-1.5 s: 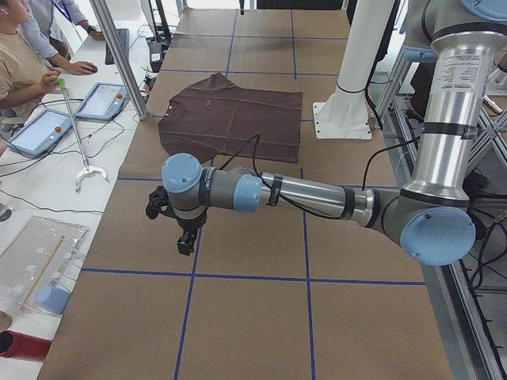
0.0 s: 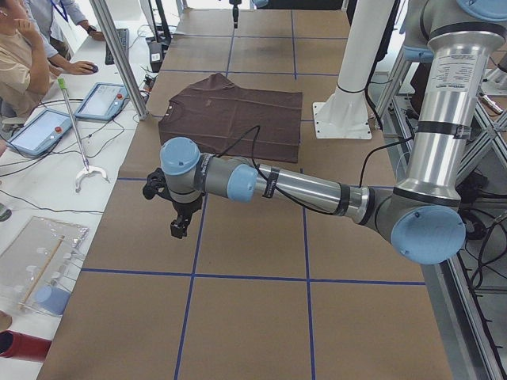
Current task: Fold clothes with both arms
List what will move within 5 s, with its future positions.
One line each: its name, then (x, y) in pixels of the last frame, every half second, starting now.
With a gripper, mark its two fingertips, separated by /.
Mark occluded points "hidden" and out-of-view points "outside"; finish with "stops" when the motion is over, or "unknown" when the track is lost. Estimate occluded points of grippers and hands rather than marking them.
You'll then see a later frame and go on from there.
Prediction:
robot's right gripper: (235, 29)/(235, 24) (224, 48)/(226, 42) (214, 63)/(219, 58) (211, 74)/(217, 68) (214, 77)/(219, 72) (213, 76)/(218, 71) (214, 75)/(219, 71) (217, 74)/(218, 73) (216, 74)/(216, 74) (212, 80)/(212, 80) (210, 88)/(210, 88)

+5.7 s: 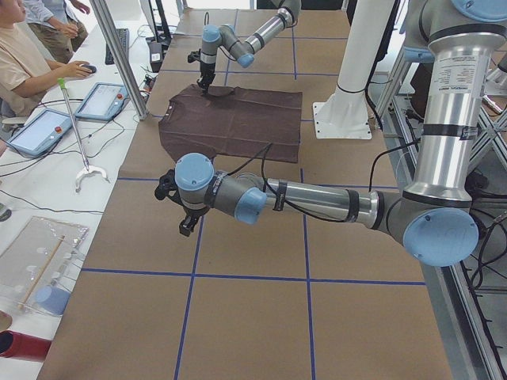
robot's left gripper: (191, 229)/(205, 205) (188, 203)/(201, 180) (183, 174)/(190, 153) (174, 168)/(177, 150) (179, 168)/(181, 153) (181, 171)/(183, 158) (182, 173)/(183, 163) (182, 174)/(184, 165) (183, 174)/(184, 166) (184, 173)/(185, 167) (184, 164)/(184, 164)
robot's right gripper: (205, 93)/(205, 92) (201, 93)/(208, 88) (212, 77)/(220, 73) (219, 66)/(227, 63) stops

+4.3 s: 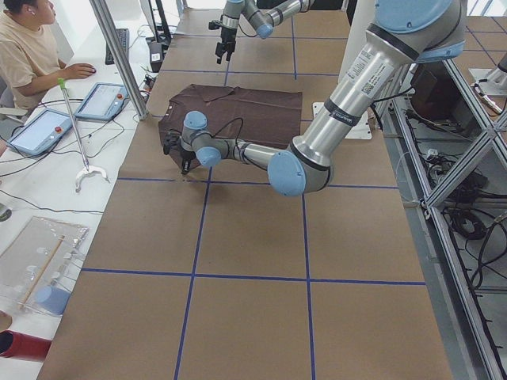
robot's left gripper: (184, 174)/(185, 167) (184, 168)/(184, 168) (185, 151)/(185, 151) (188, 138)/(188, 138) (195, 135)/(195, 135) (197, 134)/(197, 133) (193, 133)/(193, 133) (195, 134)/(195, 132) (201, 130)/(201, 115) (216, 122)/(216, 105) (218, 122)/(218, 105)
robot's right gripper: (219, 64)/(227, 61) (219, 63)/(227, 61) (218, 63)/(227, 61) (219, 64)/(227, 61) (218, 64)/(227, 61) (218, 64)/(227, 61) (218, 64)/(227, 61) (218, 64)/(227, 61) (220, 65)/(228, 62) (248, 81)/(255, 77) (285, 94)/(292, 88)

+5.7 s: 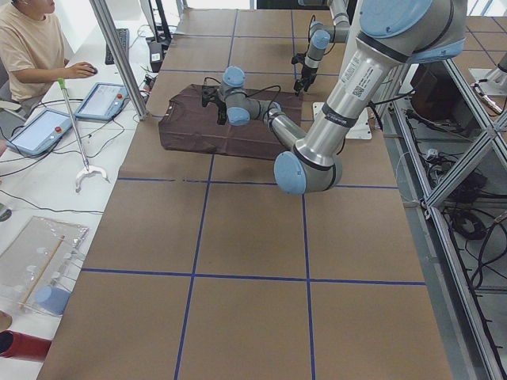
robot's left gripper: (219, 122)/(219, 105) (219, 122)/(219, 105) (219, 122)/(219, 105) (229, 123)/(228, 105) (262, 141)/(260, 124) (281, 160)/(277, 144) (291, 165)/(288, 152) (293, 164)/(290, 154) (293, 164)/(291, 156) (294, 162)/(293, 159) (296, 158)/(296, 158)

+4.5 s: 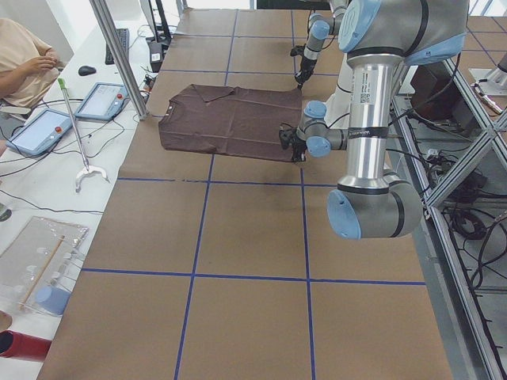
dark brown T-shirt: (231, 121) (232, 121) (237, 121) (244, 120) (234, 120) (223, 121) (214, 121) (212, 122) stops
robot's left gripper: (293, 162)/(293, 159) (295, 159)/(295, 159) (307, 147)/(307, 147) (315, 141)/(315, 141) (285, 131)/(285, 131) (237, 132)/(237, 132) (202, 140)/(202, 140) (188, 145)/(188, 145) (185, 149)/(184, 148) (185, 146)/(184, 140) (191, 136)/(190, 128)
robot's right gripper: (299, 88)/(299, 88) (299, 87)/(299, 87) (302, 81)/(302, 81) (303, 76)/(303, 76) (280, 73)/(280, 73) (245, 72)/(246, 72) (218, 76)/(218, 76) (206, 80)/(206, 80) (201, 81)/(201, 81) (196, 82)/(202, 80) (221, 82)/(229, 79)

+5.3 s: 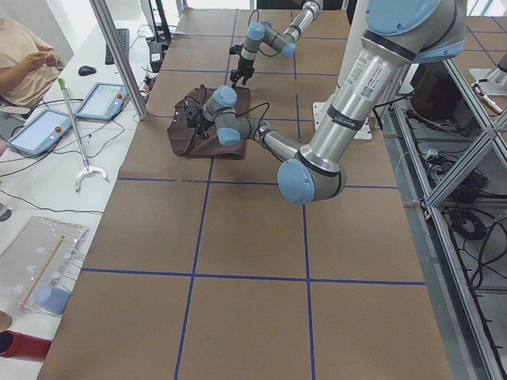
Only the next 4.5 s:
dark brown T-shirt: (209, 123) (209, 123) (209, 123) (210, 123) (224, 118) (254, 108) (274, 105) stops
robot's left gripper: (195, 136)/(193, 127) (196, 136)/(194, 127) (196, 136)/(194, 127) (196, 136)/(194, 127) (198, 131)/(195, 122) (214, 120)/(211, 110) (235, 119)/(231, 107) (260, 133)/(255, 121) (274, 137)/(269, 127) (274, 142)/(268, 133)
robot's right gripper: (233, 87)/(243, 84) (240, 89)/(250, 87) (242, 90)/(251, 88) (247, 91)/(248, 90) (261, 86)/(261, 86) (306, 80)/(306, 80) (324, 80)/(326, 78) (300, 68)/(310, 64) (282, 62)/(294, 60) (281, 62)/(293, 60)

